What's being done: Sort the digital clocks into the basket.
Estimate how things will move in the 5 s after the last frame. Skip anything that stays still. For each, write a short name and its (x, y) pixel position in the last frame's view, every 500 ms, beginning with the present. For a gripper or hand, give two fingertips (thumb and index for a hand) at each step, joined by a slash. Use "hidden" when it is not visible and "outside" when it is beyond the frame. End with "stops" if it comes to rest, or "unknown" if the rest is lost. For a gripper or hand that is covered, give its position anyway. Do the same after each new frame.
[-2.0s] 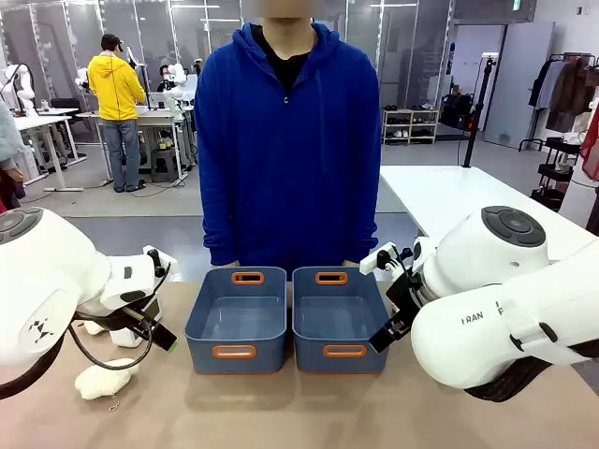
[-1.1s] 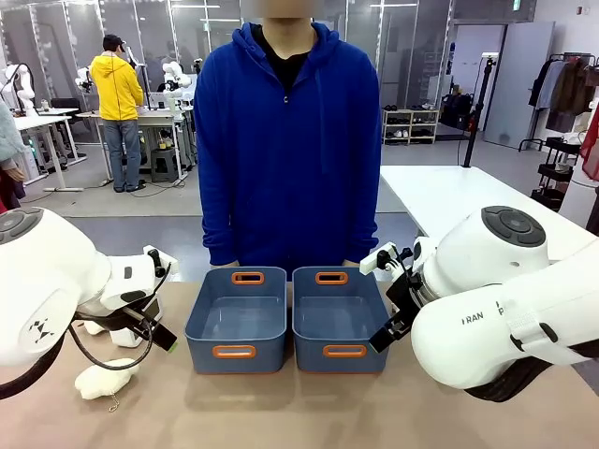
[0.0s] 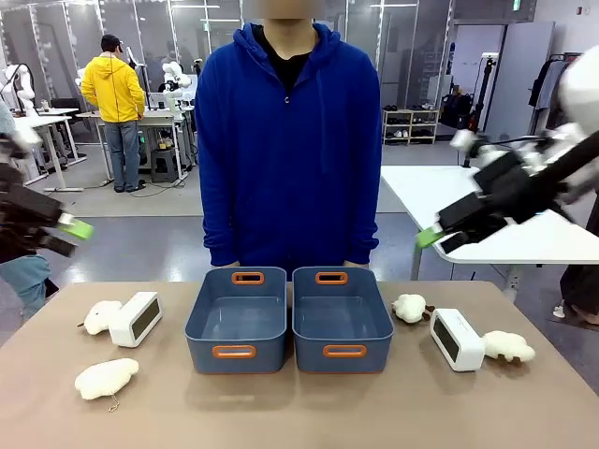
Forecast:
white cloud plush toy: (103, 317) (103, 317) (103, 317) (110, 309) (116, 300) (190, 306) (265, 313) (339, 319) stops
hand on the left: (238, 280)/(232, 288) (238, 279)/(232, 287) (216, 268)/(208, 278) (175, 281)/(160, 292) (135, 294)/(111, 307) (203, 296)/(186, 312) (272, 297)/(261, 317) (341, 299)/(335, 323) outside outside outside
hand on the right: (344, 278)/(350, 286) (344, 278)/(350, 286) (341, 276)/(346, 284) (341, 272)/(347, 280) (341, 268)/(347, 276) (347, 265)/(353, 273) (353, 262)/(358, 269) (359, 259)/(363, 266) (361, 263)/(366, 269) (362, 266)/(368, 272) (369, 271)/(376, 277)
robot's left gripper: (94, 237)/(81, 252) (9, 259)/outside (5, 254)/outside stops
robot's right gripper: (440, 251)/(419, 244) (549, 255)/(532, 230) (570, 261)/(551, 234) (570, 261)/(551, 234) (570, 261)/(551, 234) (570, 261)/(551, 234) (570, 261)/(551, 233) (570, 261)/(551, 233) (543, 264)/(503, 261) (511, 314)/(470, 313) (486, 335)/(446, 335)

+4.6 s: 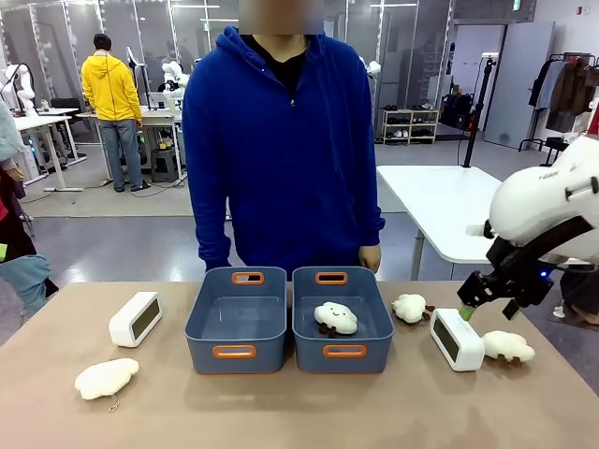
white digital clock: (457, 340) (457, 340) (459, 335) (464, 325) (484, 312) (515, 294) (521, 285) (518, 285) (518, 285) (490, 273) (396, 268)
white cloud plush toy: (411, 309) (411, 309) (411, 309) (410, 309) (411, 304) (382, 277) (334, 259) (327, 288) (349, 312) (366, 318) (369, 319)
hand on the left: outside outside (278, 275)/(272, 283) (280, 269)/(274, 277) (279, 265)/(273, 272) (269, 265)/(264, 271) (251, 265)/(246, 271) (232, 265)/(226, 271) (231, 276)/(225, 283) outside outside
hand on the right: (362, 267)/(369, 273) (371, 272)/(378, 278) (379, 279)/(386, 286) (386, 289)/(395, 298) (394, 293)/(404, 308) (369, 270)/(379, 286) (320, 252)/(332, 264) (307, 283)/(325, 301) (328, 269)/(349, 282) outside outside
robot's right gripper: (506, 319)/(465, 318) (484, 338)/(445, 337) (465, 344)/(454, 344) (471, 341)/(450, 341) (500, 314)/(479, 317) (540, 294)/(527, 298) (535, 291)/(527, 295) (534, 289)/(526, 294) (535, 289)/(526, 294) (524, 282)/(514, 288) (403, 255)/(392, 269)

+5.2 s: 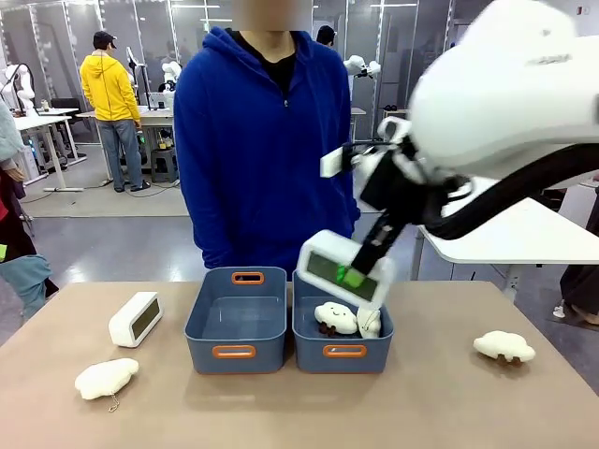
white digital clock: (345, 270) (271, 291) (236, 305) (244, 317) (243, 331) (244, 337) stops
white cloud plush toy with keychain: (107, 379) (107, 379) (107, 379) (107, 379) (107, 379) (107, 379) (107, 379) (108, 379) (110, 379) (129, 295) (252, 239)
hand on the left: outside (262, 275)/(256, 283) outside outside (239, 278)/(231, 285) (224, 276)/(215, 283) (176, 267)/(170, 277) (145, 298)/(134, 321) (137, 358)/(112, 401) (143, 297)/(122, 324) (266, 221)/(262, 255)
hand on the right: outside (376, 283)/(384, 290) (377, 283)/(385, 291) (380, 282)/(387, 289) (355, 279)/(362, 286) (331, 278)/(338, 285) (320, 278)/(327, 285) (322, 272)/(329, 279) (327, 263)/(333, 271) (343, 270)/(350, 279) (361, 274)/(369, 283)
robot's right gripper: (361, 269)/(349, 284) (285, 291)/(274, 309) (250, 296)/(242, 314) (257, 308)/(252, 323) (264, 305)/(257, 326) (261, 292)/(252, 315) (261, 296)/(253, 319) (261, 296)/(253, 319) (274, 268)/(263, 288) (338, 261)/(325, 268) (417, 278)/(414, 259)

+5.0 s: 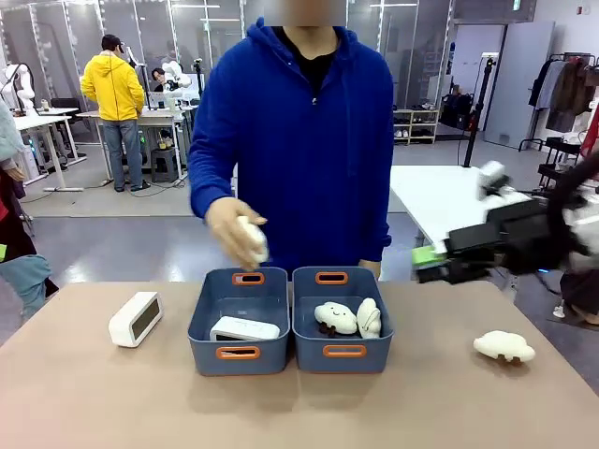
white digital clock: (136, 319) (136, 319) (136, 319) (136, 319) (136, 319) (136, 319) (136, 319) (136, 319) (137, 317) (138, 280) (147, 266)
white cloud plush toy with keychain: (252, 239) (286, 264) (321, 288) (342, 302) stops
white cloud plush toy: (504, 347) (504, 347) (504, 347) (504, 347) (504, 347) (504, 347) (504, 347) (504, 347) (504, 347) (490, 340) (426, 318)
hand on the left: (266, 221)/(262, 255) (295, 227)/(291, 254) (324, 234)/(320, 253) (342, 238)/(337, 253) outside outside (276, 276)/(271, 284) (280, 272)/(274, 280) (284, 264)/(278, 270) (282, 259)/(276, 266) (270, 263)/(264, 269)
hand on the right: (361, 274)/(369, 283) (367, 273)/(373, 281) (373, 272)/(377, 279) (376, 271)/(380, 278) (374, 269)/(378, 277) (372, 268)/(377, 276) (384, 276)/(390, 283) (400, 261)/(398, 267) (477, 315)/(510, 330) (471, 325)/(495, 341) (407, 294)/(427, 310)
robot's left gripper: (4, 256)/outside (4, 256)/outside (4, 256)/outside (18, 260)/outside (108, 275)/(68, 280) (139, 295)/(100, 298) (149, 317)/(111, 317) (138, 324)/(126, 323) (143, 322)/(134, 322) (152, 287)/(134, 290) (167, 261)/(152, 265)
robot's right gripper: (417, 278)/(414, 259) (475, 279)/(470, 247) (469, 277)/(466, 246) stops

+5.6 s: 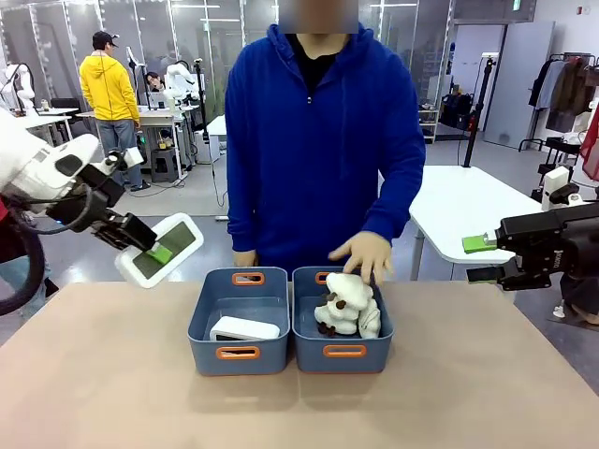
white digital clock: (159, 250) (174, 256) (213, 265) (224, 279) (230, 296) (235, 307) stops
hand on the left: (256, 267)/(250, 274) outside outside outside (259, 268)/(253, 275) (263, 269)/(256, 277) (252, 272)/(245, 279) (245, 272)/(238, 280) stops
hand on the right: (330, 256)/(346, 273) (394, 235)/(411, 252) (355, 237)/(358, 243) (362, 263)/(367, 270) (363, 278)/(371, 286) (368, 277)/(375, 285) (361, 277)/(368, 285) (353, 278)/(360, 286) stops
robot's left gripper: (169, 256)/(158, 256) (180, 263)/(169, 259) (217, 272)/(207, 261) (232, 287)/(220, 276) (238, 295)/(221, 283) (241, 294)/(219, 278) (241, 294)/(218, 277) (241, 294)/(218, 277) (229, 259)/(207, 251) (134, 245)/(124, 251) (83, 274)/(73, 284)

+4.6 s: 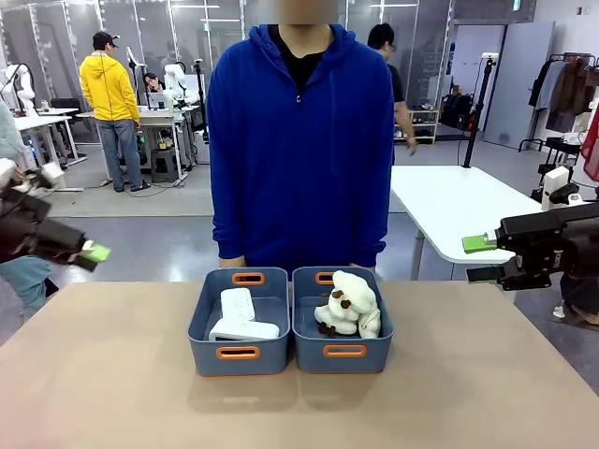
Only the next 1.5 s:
robot's left gripper: (113, 253)/(104, 262) (83, 274)/(73, 284) stops

